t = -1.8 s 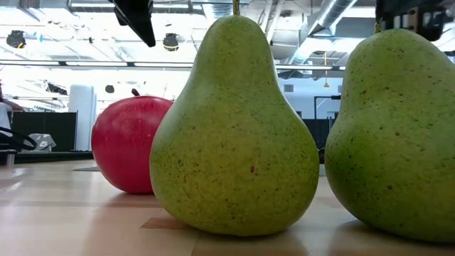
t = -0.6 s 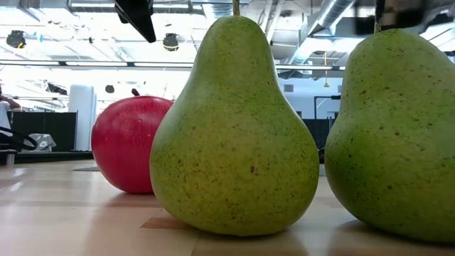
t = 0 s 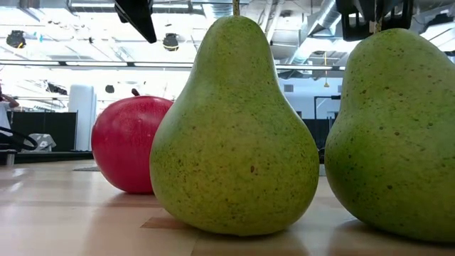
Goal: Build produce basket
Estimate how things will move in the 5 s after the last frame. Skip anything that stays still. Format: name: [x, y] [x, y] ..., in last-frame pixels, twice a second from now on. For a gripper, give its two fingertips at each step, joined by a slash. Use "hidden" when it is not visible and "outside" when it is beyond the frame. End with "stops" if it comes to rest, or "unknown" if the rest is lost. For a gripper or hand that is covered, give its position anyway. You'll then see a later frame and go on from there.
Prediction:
green pear: [404, 139] [404, 139] [404, 139] [396, 133] [360, 101] [324, 70] [259, 36] hidden hidden hidden hidden
robot's right gripper: outside/[380, 23] outside/[395, 47] outside/[380, 57] [365, 4]/[372, 57] [370, 30]/[372, 51] [320, 17]/[320, 18] outside [236, 74]/[236, 74] [233, 116]/[233, 116] [233, 113]/[235, 113] [242, 64]/[248, 68]

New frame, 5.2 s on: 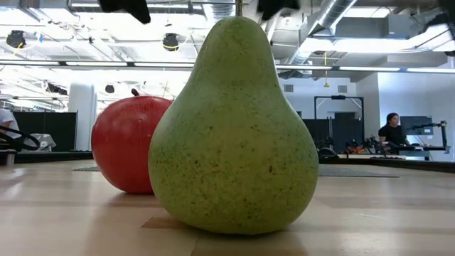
red apple: [140, 144] [141, 144] [140, 144] [144, 144] [146, 144] [143, 144] [148, 145] [159, 145] [171, 145] stops
robot's left gripper: [147, 23]/[147, 23] [125, 24]/[124, 17] [129, 40]/[122, 24] [123, 81]/[114, 69] [121, 100]/[114, 93] [136, 82]/[129, 75] [136, 89]/[130, 82] [154, 96]/[149, 90] [171, 99]/[168, 94] [178, 96]/[176, 89] [178, 99]/[176, 92]
robot's right gripper: [254, 24]/[260, 32] outside outside outside outside stops

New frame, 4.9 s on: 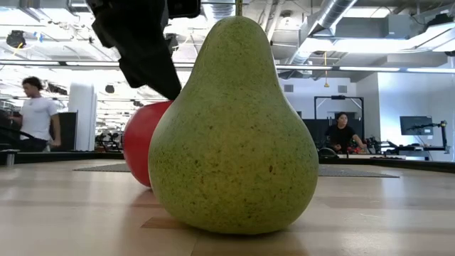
robot's left gripper: [179, 97]/[178, 90] [180, 100]/[179, 94] [174, 97]/[174, 97] [180, 89]/[180, 89] [181, 104]/[181, 97] [176, 75]/[170, 66] [154, 90]/[141, 85] [170, 81]/[156, 76] [181, 79]/[169, 74] [176, 106]/[164, 104] [183, 101]/[171, 98]

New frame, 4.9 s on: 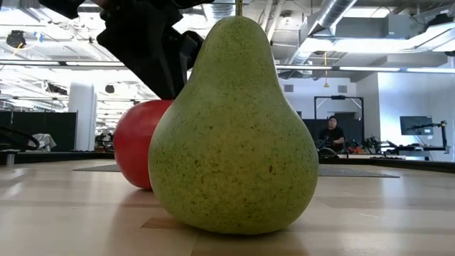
red apple: [159, 145] [161, 142] [163, 143] [177, 120] [206, 60] hidden hidden hidden hidden hidden hidden
robot's left gripper: [183, 102]/[170, 99] [180, 110]/[167, 106] [192, 106]/[184, 101] [186, 98]/[186, 98] [218, 28]/[218, 28] [235, 33]/[235, 33] [220, 70]/[220, 70] [218, 94]/[218, 94] [224, 71]/[225, 70] [179, 18]/[179, 16] outside

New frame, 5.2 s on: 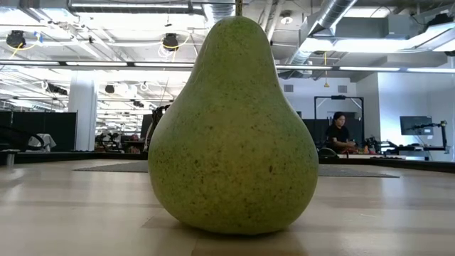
robot's right gripper: outside outside outside outside/[270, 0] outside/[227, 30] outside/[242, 28] outside/[244, 24] outside/[239, 27] outside/[249, 43] outside/[246, 46] outside/[254, 36]

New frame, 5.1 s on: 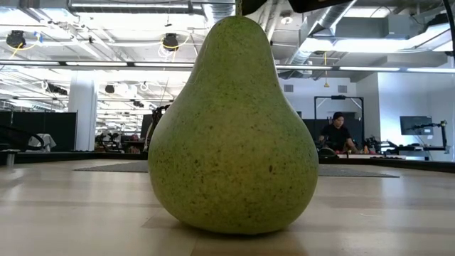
green pear: [233, 133] [235, 128] [244, 111] [260, 84] [246, 37] [232, 35] [233, 82] [249, 102] [255, 114] [262, 126] [262, 126]
robot's left gripper: outside outside outside outside outside outside [116, 20]/[116, 20] [122, 60]/[122, 60] [123, 96]/[123, 96] [127, 91]/[127, 91] [126, 91]/[126, 91]
robot's right gripper: outside/[244, 26] outside/[245, 41] outside/[241, 49] [236, 29]/[238, 32] [260, 5]/[260, 5] [244, 11]/[244, 11] [240, 65]/[240, 65] [269, 91]/[269, 91] [271, 108]/[273, 111] [264, 90]/[270, 99] [266, 82]/[267, 83]

